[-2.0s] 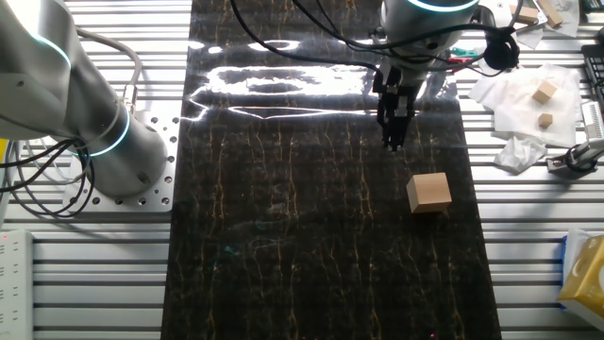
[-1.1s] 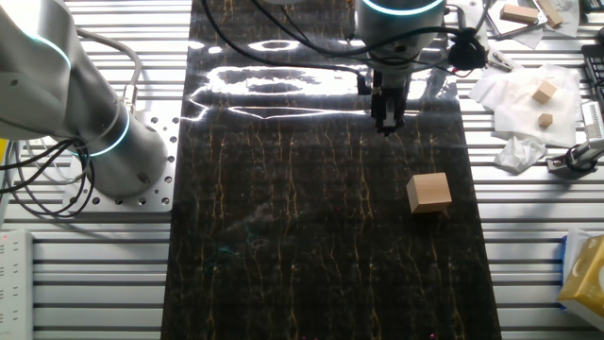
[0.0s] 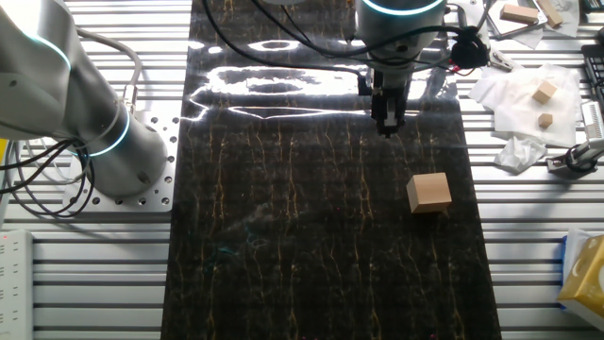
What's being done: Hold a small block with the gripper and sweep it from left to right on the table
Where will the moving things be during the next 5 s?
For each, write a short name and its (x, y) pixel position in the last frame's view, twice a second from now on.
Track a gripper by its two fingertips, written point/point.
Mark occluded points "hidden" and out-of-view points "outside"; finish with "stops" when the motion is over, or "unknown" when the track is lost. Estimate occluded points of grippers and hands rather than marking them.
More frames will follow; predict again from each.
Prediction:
gripper: (384, 117)/(384, 129) (384, 113)/(385, 133) (384, 114)/(385, 133) (387, 119)/(388, 138) (391, 124)/(392, 143) (392, 125)/(393, 145) (394, 128)/(395, 147) (397, 129)/(399, 148) stops

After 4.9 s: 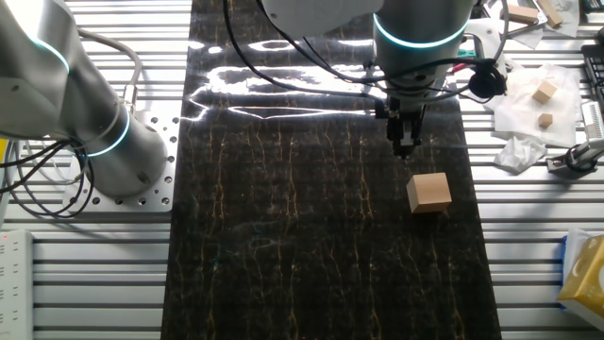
gripper: (398, 132)/(400, 151) (399, 132)/(400, 151) (399, 132)/(400, 151) (398, 131)/(400, 151) (398, 126)/(399, 145) (395, 124)/(396, 143) (392, 120)/(392, 139) (386, 117)/(386, 136) (378, 117)/(378, 136) stops

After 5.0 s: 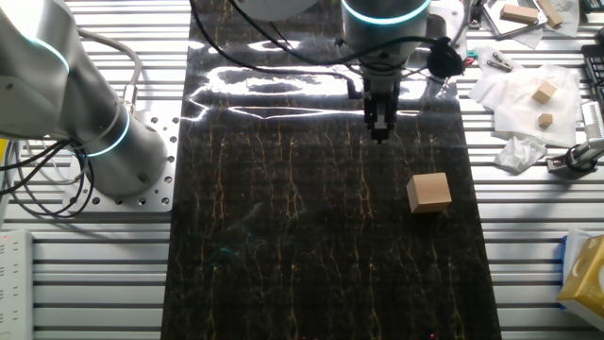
gripper: (380, 118)/(379, 137) (390, 124)/(391, 144) (398, 132)/(398, 151) (397, 131)/(398, 150) (385, 118)/(385, 137) stops

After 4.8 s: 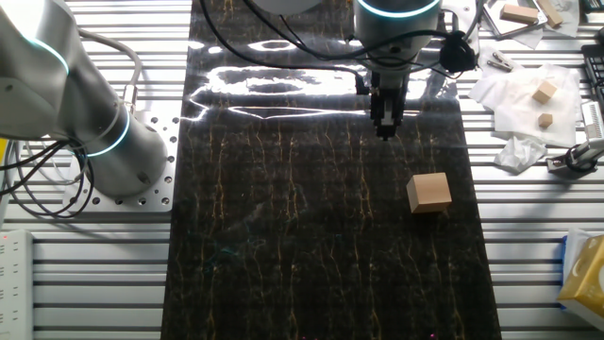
gripper: (384, 115)/(384, 134) (385, 122)/(385, 133) (386, 123)/(386, 133) (387, 123)/(387, 132) (389, 118)/(389, 137) (390, 121)/(390, 139) (397, 125)/(397, 144) (401, 129)/(402, 148) (407, 134)/(408, 153) (413, 137)/(415, 156) (418, 143)/(421, 162)

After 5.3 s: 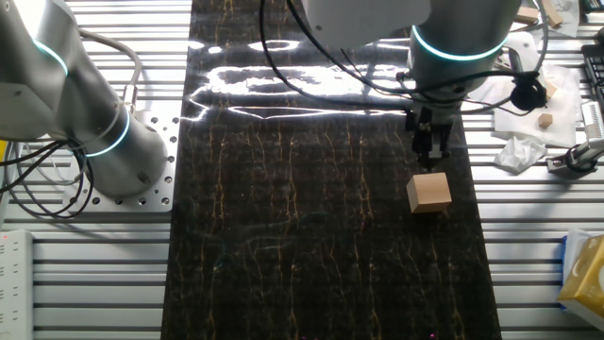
gripper: (420, 144)/(423, 163) (424, 147)/(426, 166) (424, 151)/(426, 170) (423, 154)/(426, 172) (424, 159)/(425, 169) (424, 155)/(426, 173) (424, 155)/(427, 174) stops

